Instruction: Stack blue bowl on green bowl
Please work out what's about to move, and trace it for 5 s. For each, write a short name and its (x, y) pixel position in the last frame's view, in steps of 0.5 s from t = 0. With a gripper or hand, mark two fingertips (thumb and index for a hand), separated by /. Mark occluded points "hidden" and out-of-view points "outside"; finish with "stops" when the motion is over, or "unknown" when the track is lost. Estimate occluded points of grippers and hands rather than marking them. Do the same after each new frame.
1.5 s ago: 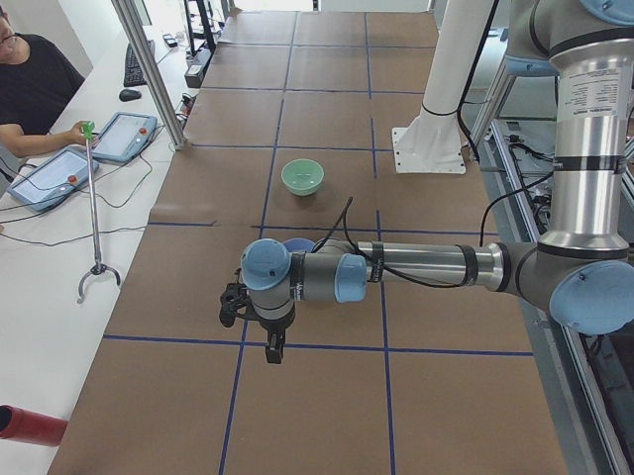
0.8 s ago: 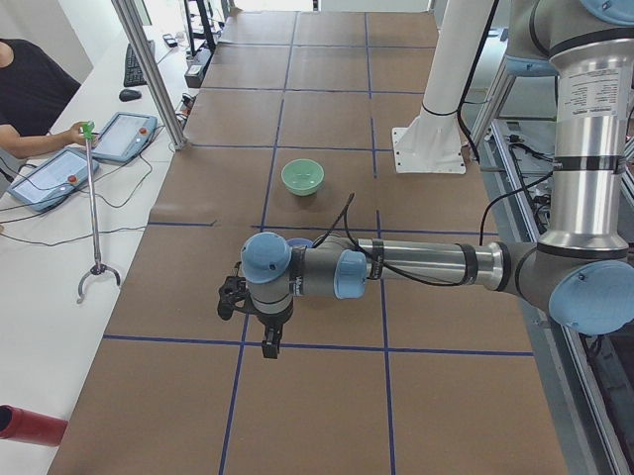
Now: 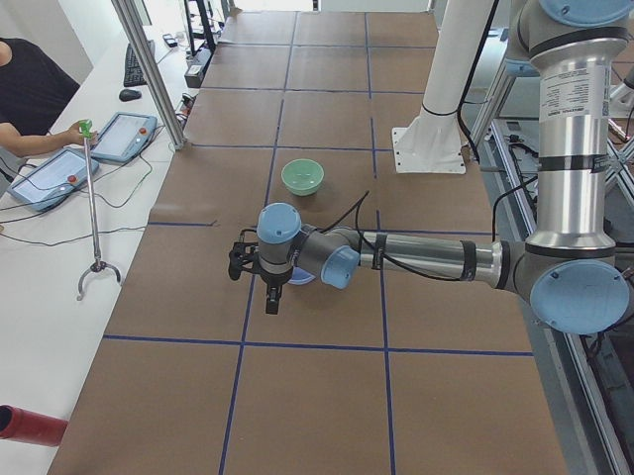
blue bowl: (298, 261) (298, 261) (298, 261) (297, 259) (296, 255) (292, 247) (284, 215) (279, 178) (292, 149) (295, 154) (297, 158)
black robot gripper: (271, 314)/(272, 308) (282, 309)/(282, 302) (292, 303)/(292, 297) (297, 296)/(297, 290) (295, 288)/(295, 283) (290, 277)/(290, 273) (284, 241)/(284, 237) (284, 200)/(284, 196) (300, 167)/(299, 163) (302, 171)/(301, 167) (305, 174)/(304, 171)
human hand: (84, 124)/(92, 134) (84, 124)/(92, 134) (84, 124)/(92, 134) (84, 124)/(92, 134) (84, 124)/(92, 134) (84, 124)/(92, 134) (49, 87)/(57, 90) (7, 44)/(16, 39) (7, 45)/(17, 40) (31, 73)/(39, 73) (55, 101)/(61, 106)

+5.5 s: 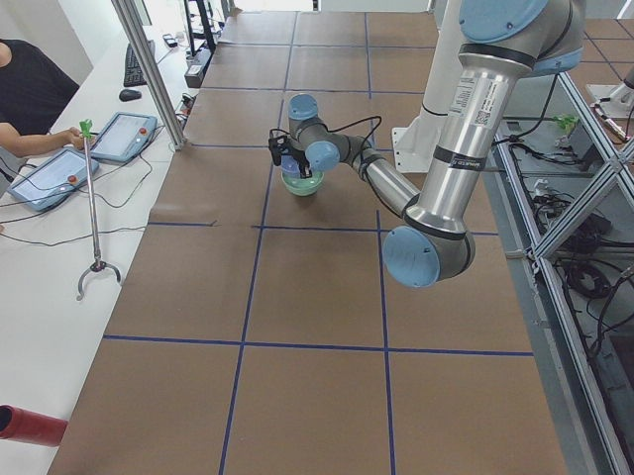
black robot gripper: (307, 178)/(306, 175) (308, 182)/(307, 178) (307, 186)/(306, 180) (279, 186)/(279, 181) (256, 196)/(257, 191) (265, 267)/(266, 261) (274, 338)/(276, 332) (280, 358)/(282, 351) (286, 373)/(287, 366) stops

